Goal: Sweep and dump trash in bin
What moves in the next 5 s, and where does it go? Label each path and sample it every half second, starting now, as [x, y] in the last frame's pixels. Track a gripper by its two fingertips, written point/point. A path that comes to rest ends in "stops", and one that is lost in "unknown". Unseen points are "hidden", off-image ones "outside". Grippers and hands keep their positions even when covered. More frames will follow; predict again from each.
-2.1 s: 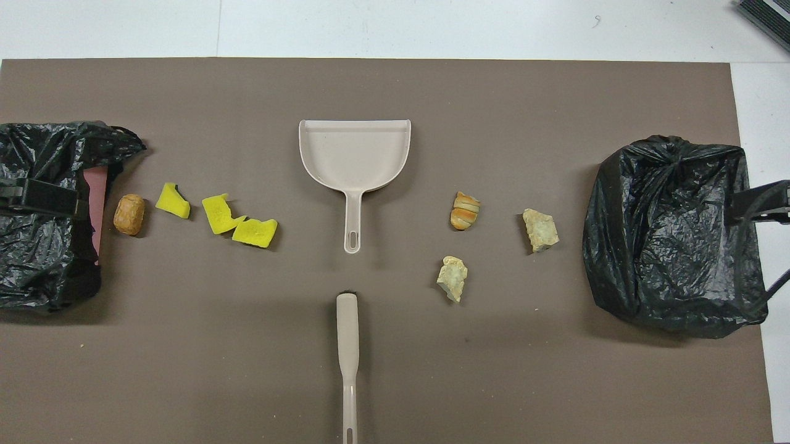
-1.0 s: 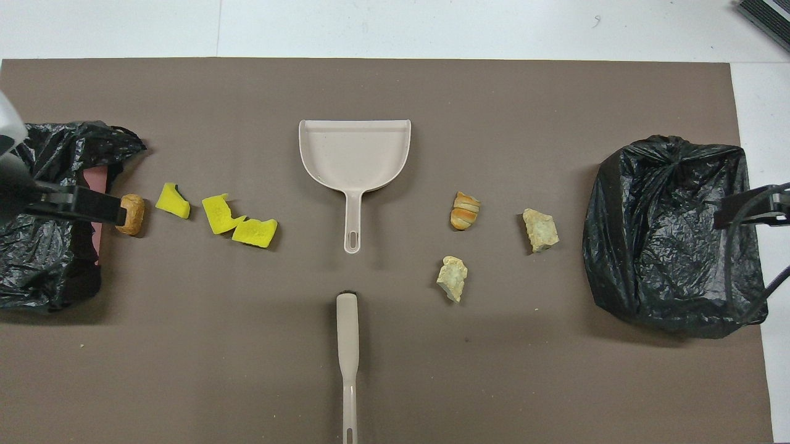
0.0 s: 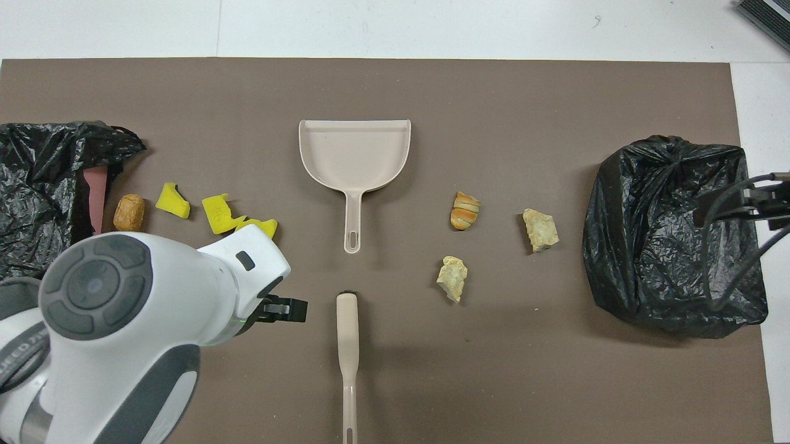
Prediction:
beige hand brush: [348, 366] [348, 366] [348, 366] [348, 366] [348, 366] [348, 366] [348, 366] [347, 366] [336, 364] [277, 332] [220, 299]
robot's left gripper: [293, 317]/[235, 311] [322, 342]/[266, 335] [349, 377]/[297, 367] [350, 387]/[300, 378] [354, 390]/[304, 382] [368, 401]/[320, 396] [363, 406]/[321, 402] [351, 407]/[337, 406] [344, 399]/[331, 400] [275, 352]/[261, 355] [203, 318]/[188, 322]
robot's right gripper: [753, 217]/[685, 215] [686, 187]/[624, 191] [638, 171]/[581, 176] [581, 160]/[527, 162] [503, 168]/[452, 165] [433, 190]/[385, 181] [389, 199]/[342, 191] [376, 212]/[332, 210] [373, 217]/[341, 216] [368, 222]/[343, 221] [367, 220]/[352, 220]

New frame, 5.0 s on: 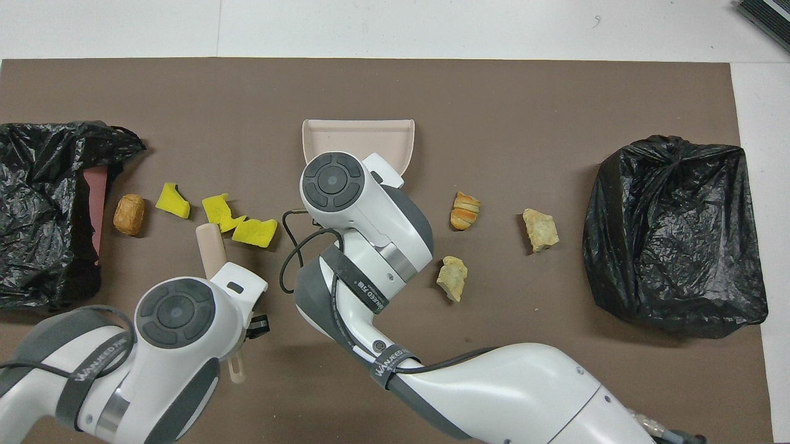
beige dustpan: [358, 168] [352, 164] [358, 168] [367, 201] [377, 228] [381, 239] stops
beige hand brush: [222, 300] [142, 272] [122, 260] [102, 246] [122, 245] [174, 250] [180, 246] [177, 239] [198, 240] [255, 246] [309, 262]
brown bread roll: [130, 215] [130, 215] [130, 215] [130, 215] [151, 213] [196, 210] [211, 210] [222, 211] [235, 213] [280, 218] [337, 230]
small yellow sponge piece: [173, 201] [173, 201] [173, 201] [173, 201] [188, 197] [218, 190] [232, 183] [246, 175] [255, 177] [290, 184] [347, 196]
L-shaped yellow sponge piece: [221, 215] [221, 215] [221, 215] [221, 215] [227, 211] [240, 203] [251, 203] [263, 205] [273, 205] [310, 210] [366, 223]
notched yellow sponge piece: [255, 232] [255, 232] [255, 232] [255, 232] [256, 233] [257, 234] [257, 234] [257, 234] [265, 238] [296, 251] [343, 269]
robot's left gripper: [205, 319]/[190, 323] [155, 307]/[139, 310] [113, 286]/[96, 287] [96, 279]/[79, 279] [107, 288]/[91, 287] [179, 288]/[164, 289] [204, 283]/[189, 283] [169, 273]/[155, 274] [227, 273]/[214, 273] [279, 287]/[266, 286] [334, 299]/[321, 298]
robot's right gripper: [367, 221]/[352, 220] [379, 221]/[363, 226] [409, 223]/[397, 234] [437, 229]/[430, 243] [451, 234]/[449, 249] stops

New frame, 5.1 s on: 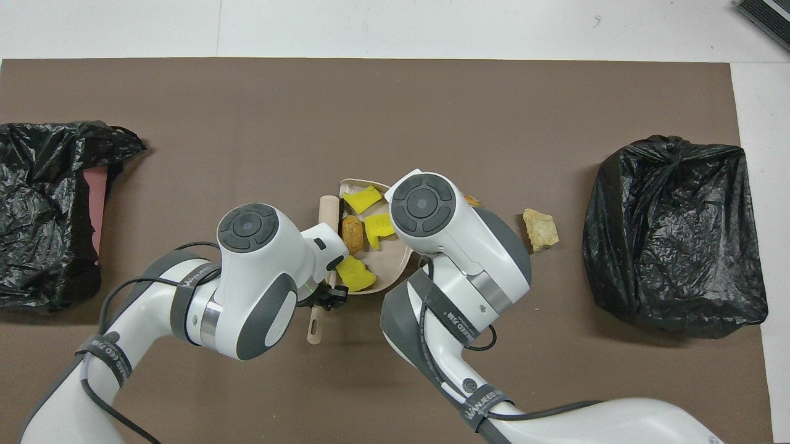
beige dustpan: [381, 241] [381, 241] [381, 241] [381, 241] [379, 231] [381, 219] [422, 210] [480, 201] [564, 192] [636, 195] [707, 195]
beige hand brush: [323, 266] [294, 263] [284, 278] [290, 307] [289, 312] [289, 313] [300, 323] [317, 339] [339, 366] stops
brown bread roll: [352, 233] [359, 233] [359, 233] [359, 233] [357, 226] [360, 213] [396, 205] [449, 199] [530, 189] [600, 192] [670, 192]
small yellow sponge piece: [362, 199] [367, 199] [367, 199] [367, 199] [364, 191] [368, 178] [403, 167] [454, 158] [536, 147] [607, 149] [678, 149]
L-shaped yellow sponge piece: [381, 227] [386, 226] [386, 226] [386, 226] [384, 218] [388, 206] [428, 196] [484, 188] [568, 178] [639, 180] [710, 179]
notched yellow sponge piece: [355, 274] [363, 274] [363, 274] [363, 274] [360, 265] [363, 252] [402, 247] [459, 245] [541, 238] [611, 241] [682, 240]
robot's left gripper: [335, 290]/[322, 290] [305, 301]/[291, 303] [295, 316]/[281, 318] [300, 351]/[285, 352] [298, 353]/[284, 354] [299, 351]/[284, 352] [299, 350]/[285, 352] [337, 388]/[323, 388] [344, 406]/[331, 406] [345, 409]/[328, 409] [367, 389]/[320, 391]
robot's right gripper: [448, 234]/[446, 250] [448, 234]/[446, 250] [448, 234]/[446, 250] [448, 234]/[446, 249] [446, 228]/[444, 243] [461, 206]/[458, 222] [510, 195]/[509, 213] [599, 189]/[599, 208] [697, 183]/[697, 203] [782, 190]/[782, 209] outside

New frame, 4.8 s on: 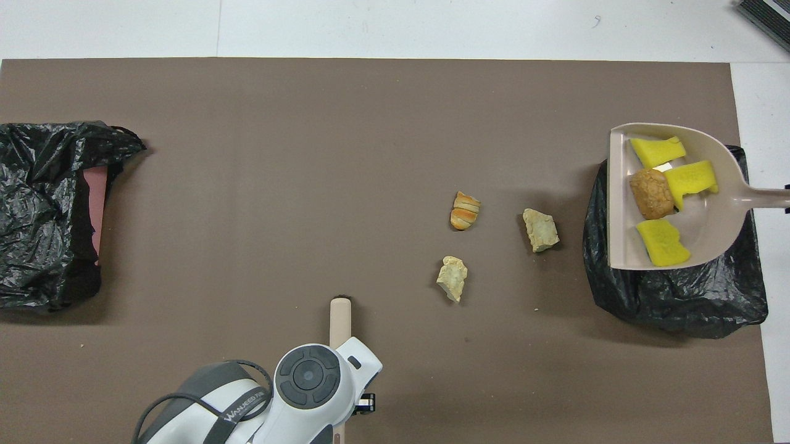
beige dustpan: [689, 197] [746, 191] [753, 199] [773, 212] [787, 209] [789, 207] [789, 203] [783, 205] [756, 199] [706, 179] [652, 166]
brown bread roll: [652, 194] [707, 187] [699, 200] [676, 207] [671, 208] [671, 208] [671, 208] [671, 208] [671, 208] hidden hidden
small yellow sponge piece: [658, 150] [720, 145] [723, 162] [705, 185] [715, 196] [716, 196] [716, 196] [716, 196] [716, 196] hidden [716, 196]
L-shaped yellow sponge piece: [690, 181] [752, 173] [744, 186] [710, 212] [715, 223] [715, 225] [715, 226] [715, 226] [715, 226] hidden [715, 226]
notched yellow sponge piece: [663, 243] [722, 235] [722, 242] [735, 252] [758, 252] [764, 256] [725, 272] [717, 271] stops
robot's left gripper: [363, 397]/[320, 398] [365, 347]/[316, 347] [314, 281]/[258, 277] [230, 240]/[168, 233] [151, 218]/[82, 214] [132, 210]/[63, 202] [136, 214]/[67, 204] stops
robot's right gripper: outside outside outside outside outside outside outside outside outside outside [685, 213]/[671, 226]

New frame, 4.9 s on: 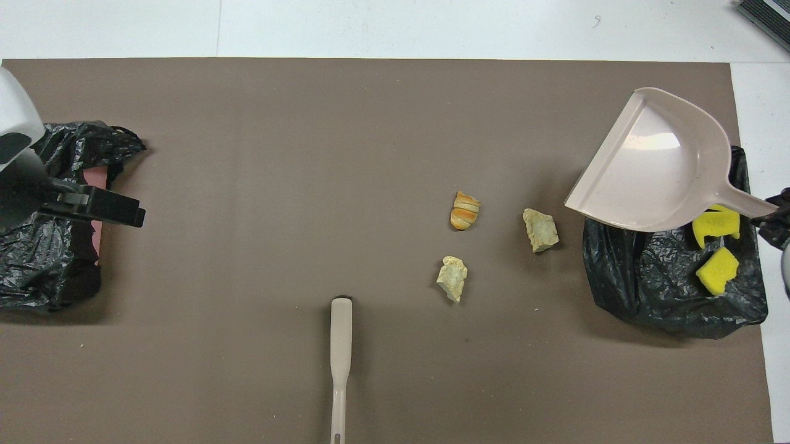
beige dustpan: [669, 169] [571, 151] [477, 143] [390, 154] [354, 161] stops
robot's left gripper: [137, 218]/[67, 208] [139, 220]/[70, 210] [139, 220]/[70, 210] [139, 220]/[70, 210] [139, 220]/[70, 211] [138, 220]/[69, 211] [138, 217]/[69, 208] [202, 197]/[139, 183] [306, 225]/[253, 213] [364, 239]/[318, 229] [358, 222]/[316, 216]
robot's right gripper: [706, 211]/[692, 225] [584, 212]/[568, 220] [459, 212]/[443, 214] [369, 222]/[353, 221] [353, 226]/[328, 223] [365, 230]/[316, 223] [359, 283]/[308, 276] [346, 353]/[295, 343] [357, 399]/[309, 389] [356, 406]/[317, 397] [347, 409]/[328, 404]

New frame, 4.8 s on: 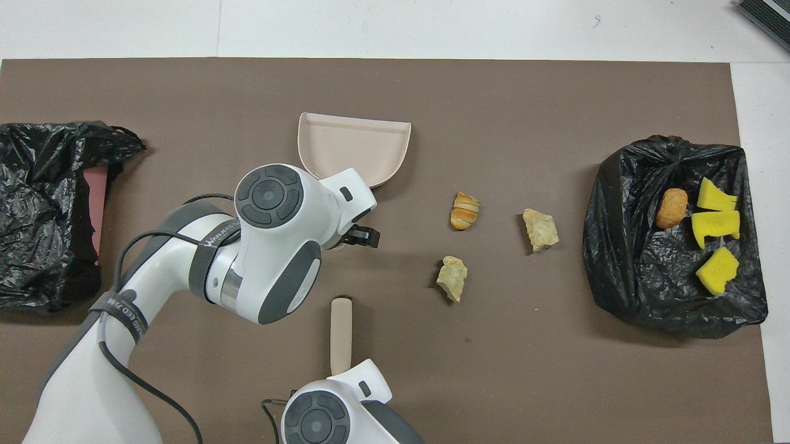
beige dustpan: [352, 163] [352, 163] [352, 161] [351, 161] [351, 162] [346, 173] [341, 194] [337, 213] [338, 235] [340, 244] [342, 248]
beige hand brush: [339, 369] [339, 369] [348, 374] [377, 371] [414, 364] hidden hidden hidden [595, 260] [571, 254] [532, 256]
pale bread chunk: [539, 229] [539, 229] [539, 229] [539, 229] [539, 229] [539, 229] [539, 229] [539, 229] [539, 229] [539, 229] [506, 232]
robot's left gripper: [358, 224]/[315, 217] [361, 219]/[322, 214] [342, 209]/[327, 205] [344, 213]/[323, 208] [340, 214]/[326, 210] [323, 221]/[309, 214] [286, 227]/[279, 214] [276, 233]/[272, 219] [270, 257]/[267, 242] [272, 265]/[269, 250] [272, 268]/[270, 253]
robot's right gripper: [348, 408]/[327, 403] [348, 410]/[329, 405] [347, 410]/[334, 407] [364, 415]/[351, 410] [431, 397]/[417, 390] [512, 348]/[498, 344] [574, 312]/[559, 311] [591, 304]/[576, 303] [617, 288]/[602, 289] [587, 280]/[574, 281] [549, 281]/[536, 283]

